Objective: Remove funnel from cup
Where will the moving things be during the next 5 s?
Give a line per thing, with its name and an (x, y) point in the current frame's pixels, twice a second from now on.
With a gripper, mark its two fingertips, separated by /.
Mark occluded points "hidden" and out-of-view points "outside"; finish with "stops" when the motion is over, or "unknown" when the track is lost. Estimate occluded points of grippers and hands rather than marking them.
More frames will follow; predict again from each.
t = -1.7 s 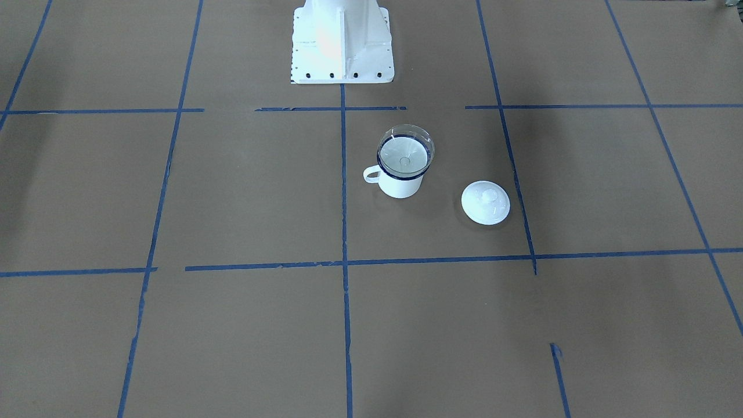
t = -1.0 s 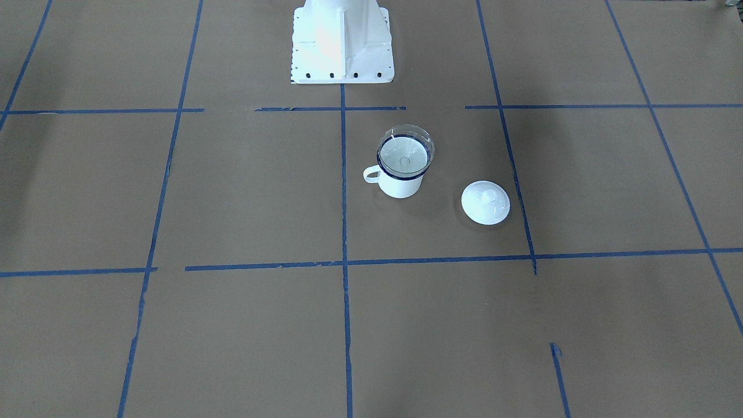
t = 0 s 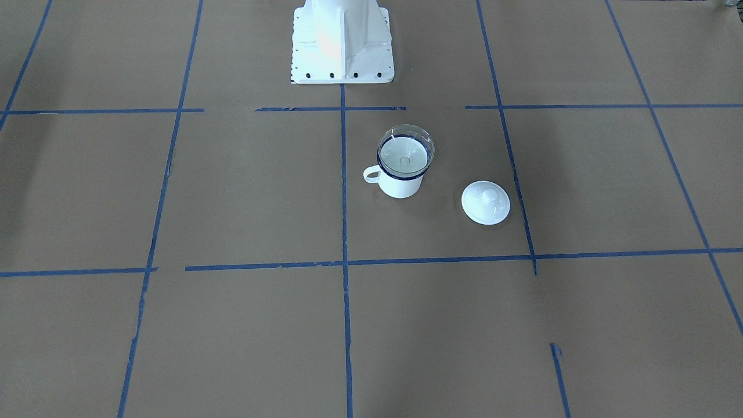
clear plastic funnel: (405, 150) (405, 150) (405, 150) (405, 150) (405, 150) (405, 150) (405, 150) (406, 149) (410, 144) (418, 162) (431, 206)
robot's left gripper: outside (612, 183)/(566, 172) (455, 161)/(409, 163) (403, 157)/(359, 168) (399, 162)/(360, 173) (397, 165)/(367, 173) (400, 165)/(373, 173) (394, 164)/(379, 168) (387, 162)/(386, 163) (388, 128)/(387, 129) (403, 141)/(402, 141)

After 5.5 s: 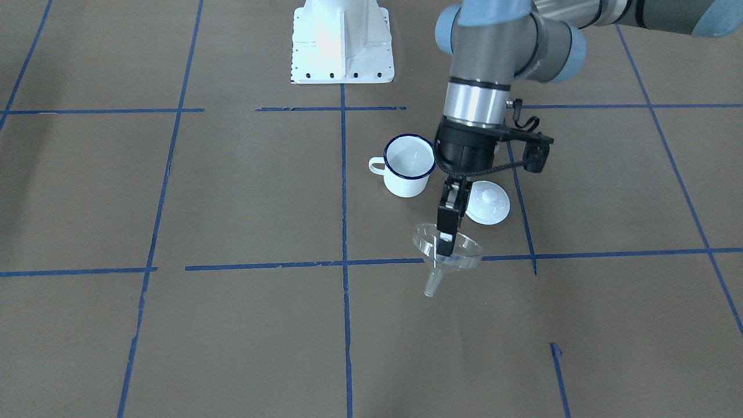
clear plastic funnel: (445, 252) (484, 313) (500, 337) stops
robot's left gripper: (442, 251)/(442, 252) (501, 335)/(501, 336) (511, 345)/(511, 346) (507, 341)/(508, 347) (501, 318)/(491, 338) (487, 251)/(450, 262) (519, 197)/(475, 205) (524, 181)/(484, 187) (517, 186)/(480, 191) (504, 187)/(467, 192) (497, 192)/(467, 196)

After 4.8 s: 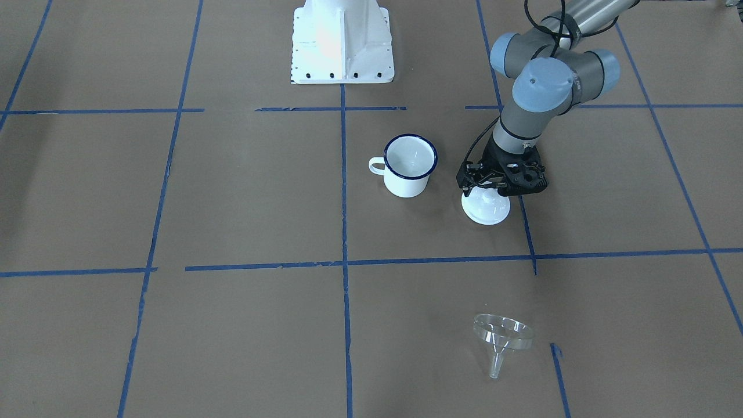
white round lid: (485, 202) (485, 202) (485, 202) (485, 202) (485, 202) (487, 199) (494, 191) (488, 182) (460, 174) (433, 165) (414, 158)
robot's left gripper: (501, 190)/(466, 195) (496, 194)/(470, 198) (504, 199)/(478, 203) (505, 200)/(479, 204) (504, 199)/(478, 203) (497, 201)/(483, 203) (501, 198)/(487, 200) (508, 170)/(491, 173) (465, 148)/(448, 152) (431, 155)/(416, 160) (425, 154)/(410, 159)

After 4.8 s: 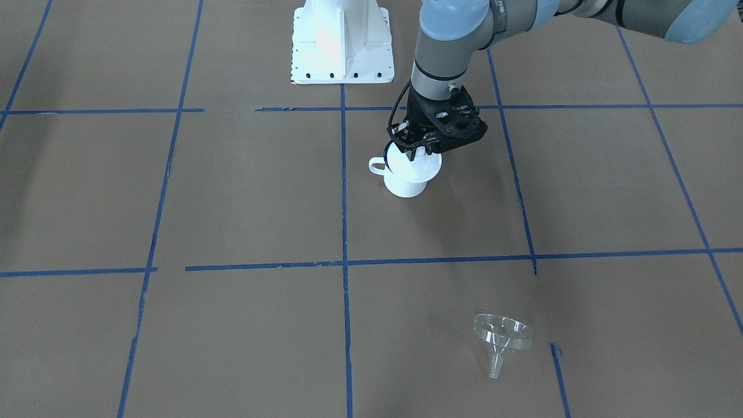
robot's left gripper: (426, 155)/(411, 161) (425, 152)/(410, 157) (424, 149)/(410, 155) (423, 149)/(409, 154) (424, 150)/(410, 155) (424, 150)/(410, 155) (424, 150)/(410, 155) (424, 150)/(410, 155) (428, 149)/(407, 156) (450, 138)/(409, 147) (582, 150)/(530, 148)

